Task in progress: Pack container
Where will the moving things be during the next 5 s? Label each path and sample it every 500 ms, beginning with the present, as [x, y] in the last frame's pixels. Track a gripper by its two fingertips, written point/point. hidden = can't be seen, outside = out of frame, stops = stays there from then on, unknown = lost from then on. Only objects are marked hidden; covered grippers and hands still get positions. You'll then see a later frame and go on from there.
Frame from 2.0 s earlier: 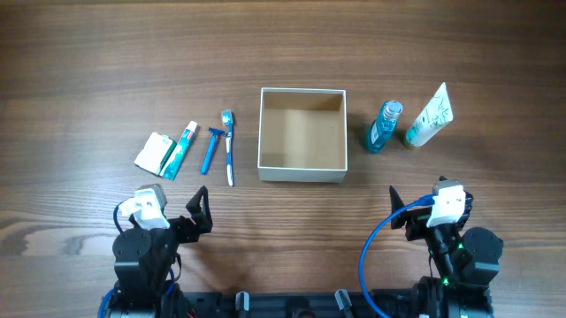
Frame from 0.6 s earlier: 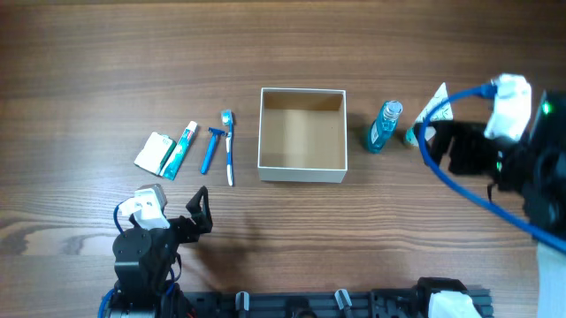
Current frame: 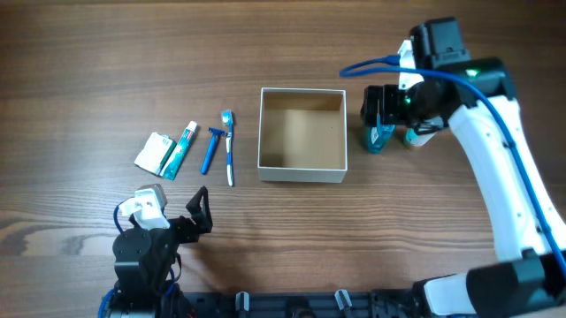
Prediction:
blue mouthwash bottle: [383, 127] [383, 127] [380, 115] [365, 108] [342, 109] [324, 109] stops
white lotion tube: [430, 118] [430, 118] [430, 118] [430, 118] [430, 118] [430, 118] [430, 118] [429, 119] [429, 119] [417, 121] [384, 126]
robot's right gripper: [365, 114]/[411, 116] [372, 115]/[404, 123] [383, 118]/[394, 120] [341, 128]/[356, 127] [322, 116]/[335, 116] [314, 110]/[347, 105] [379, 82]/[427, 84] [423, 99]/[450, 105] [430, 113]/[431, 114] [434, 115]/[437, 115] [367, 128]/[370, 127]

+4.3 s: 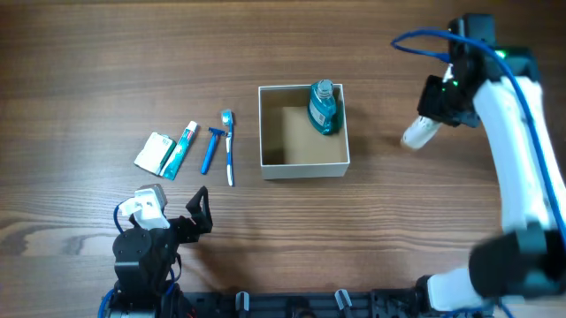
white lotion tube: [430, 119] [397, 124] [364, 129] [332, 134] [325, 133] stops
robot's left gripper: [165, 195]/[204, 190] [165, 195]/[204, 189] [165, 195]/[204, 189] [165, 195]/[204, 190] [165, 195]/[204, 189] [164, 193]/[204, 188] [147, 183]/[190, 169] [124, 136]/[171, 126] [130, 134]/[174, 143] [129, 152]/[166, 162] [137, 150]/[159, 155]
robot's right gripper: [436, 113]/[438, 114] [393, 130]/[396, 130] [346, 120]/[349, 120] [327, 126]/[344, 124] [339, 112]/[379, 106] [427, 102]/[477, 123] [417, 107]/[466, 127] stops

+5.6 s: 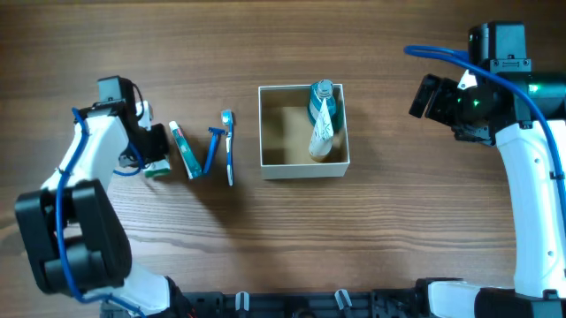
green and white soap pack: [155, 160] [165, 165] [172, 169] [172, 170] [198, 151] [262, 131] [284, 144] stops
teal toothpaste tube: [186, 151] [186, 150] [187, 149] [187, 149] [187, 149] [187, 149] [187, 149] [187, 149] [187, 149] [187, 150] [212, 133]
robot's left gripper: [157, 156]/[163, 154] [156, 156]/[181, 147] [152, 184]/[180, 164] [158, 170]/[171, 161] [169, 153]/[183, 143] [268, 126]/[286, 128] [272, 118]/[301, 120] [190, 126]/[235, 121] [167, 160]/[195, 142] [173, 156]/[192, 144] [178, 158]/[185, 155]

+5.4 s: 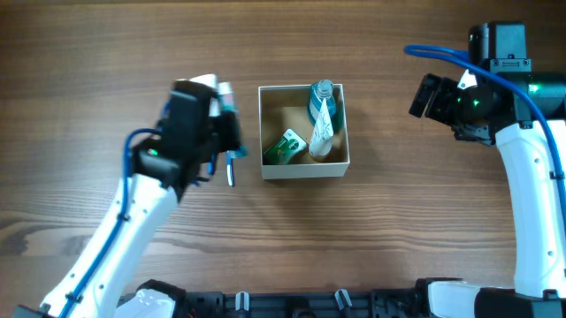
teal toothpaste tube: [232, 120] [291, 129] [302, 131] stops
blue razor: [214, 149] hidden hidden [206, 150] hidden hidden [290, 120] stops
blue and white toothbrush: [229, 147] [229, 147] [229, 147] [229, 147] [229, 147] [229, 147] [229, 147] [229, 147] [227, 147] [248, 137] [280, 125]
robot's left gripper: [230, 122]/[236, 121] [271, 124]/[294, 125] [175, 141]/[211, 133] [199, 148]/[214, 148] [206, 159]/[207, 159] [282, 113]/[288, 114] [225, 113]/[252, 110] [216, 136]/[236, 135] [228, 140]/[229, 140] [246, 105]/[247, 105] [280, 114]/[283, 114]

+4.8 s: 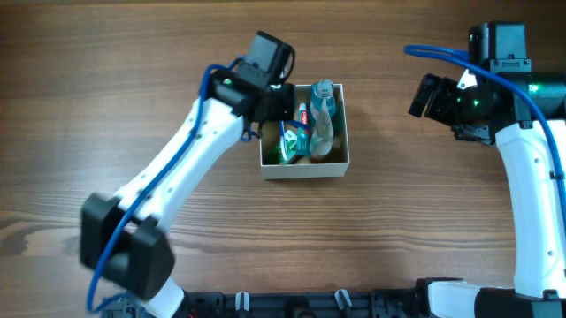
blue and white toothbrush: [281, 123] [279, 129] [276, 135] stops
robot's left gripper: [282, 103]/[282, 103] [246, 112]/[292, 114] [145, 135]/[207, 133] [113, 131]/[177, 132] [166, 184]/[213, 197] [176, 189]/[221, 204] [178, 198]/[222, 213] stops
robot's right gripper: [417, 104]/[465, 124] [417, 104]/[465, 124] [417, 104]/[465, 124] [417, 104]/[465, 124] [417, 104]/[465, 124] [417, 104]/[465, 124] [417, 104]/[465, 124] [430, 60]/[484, 69] [401, 163]/[449, 159] [393, 176]/[439, 171] [393, 176]/[439, 171]

